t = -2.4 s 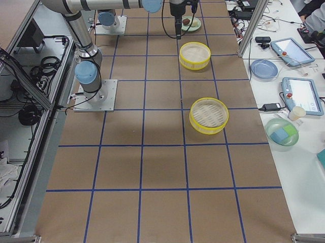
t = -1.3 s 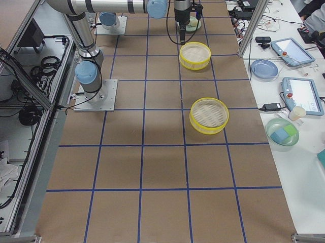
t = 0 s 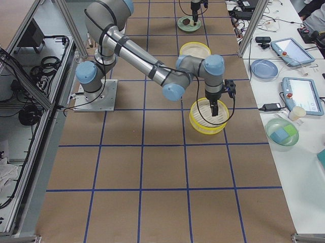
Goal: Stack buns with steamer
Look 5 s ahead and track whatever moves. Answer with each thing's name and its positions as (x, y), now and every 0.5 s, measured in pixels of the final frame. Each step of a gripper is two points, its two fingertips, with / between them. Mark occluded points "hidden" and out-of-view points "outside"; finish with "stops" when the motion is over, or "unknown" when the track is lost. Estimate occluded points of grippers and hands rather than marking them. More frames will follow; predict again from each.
yellow steamer tray: (209, 116) (209, 116) (209, 116) (208, 116) (208, 116) (206, 114) (206, 106) (209, 89) (208, 71) (203, 54) (200, 48)
white bun: (194, 23) (196, 22) (202, 22) (200, 32) (196, 45) (196, 48) (196, 51) hidden hidden hidden hidden
robot's left gripper: (193, 21)/(195, 26) (195, 23)/(196, 24) (202, 22)/(203, 22) (202, 35)/(202, 36) (197, 46)/(197, 47) (193, 46)/(196, 49) (193, 41)/(198, 45) (195, 22)/(201, 26) (192, 8)/(195, 13) (186, 16)/(191, 21) (184, 20)/(190, 25)
robot's right gripper: (212, 102)/(214, 116) (215, 121)/(218, 135) (211, 124)/(215, 136) (210, 126)/(212, 135) (209, 129)/(210, 133) (209, 130)/(209, 132) (211, 121)/(211, 122) (215, 98)/(215, 99) (212, 78)/(213, 79) (203, 60)/(203, 61) (198, 57)/(198, 58)

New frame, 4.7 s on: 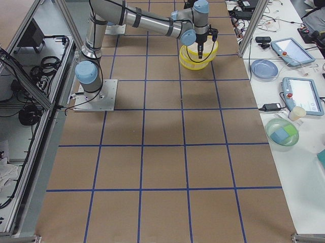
robot's left gripper: (185, 18)/(190, 23) (183, 21)/(189, 26) (184, 23)/(188, 27) (190, 23)/(191, 24) (195, 16)/(196, 17) (198, 12)/(199, 12) (200, 20)/(201, 20) (196, 33)/(197, 33) (195, 38)/(198, 39) (194, 34)/(202, 35) (196, 18)/(203, 20)
robot's right gripper: (201, 58)/(201, 59) (198, 57)/(198, 58) (196, 58)/(196, 59) (195, 58)/(195, 59) (194, 58)/(194, 59) (194, 58)/(193, 61) (195, 45)/(194, 54) (184, 32)/(182, 41) (181, 32)/(181, 42) (179, 31)/(179, 41) (179, 29)/(179, 39)

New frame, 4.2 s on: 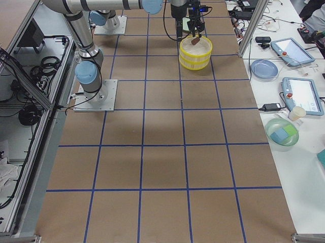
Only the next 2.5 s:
brown bun: (196, 41) (198, 43) (200, 44) (202, 46) stops
robot's left gripper: (194, 37)/(200, 38) (195, 28)/(203, 29) (196, 9)/(201, 12) outside outside outside

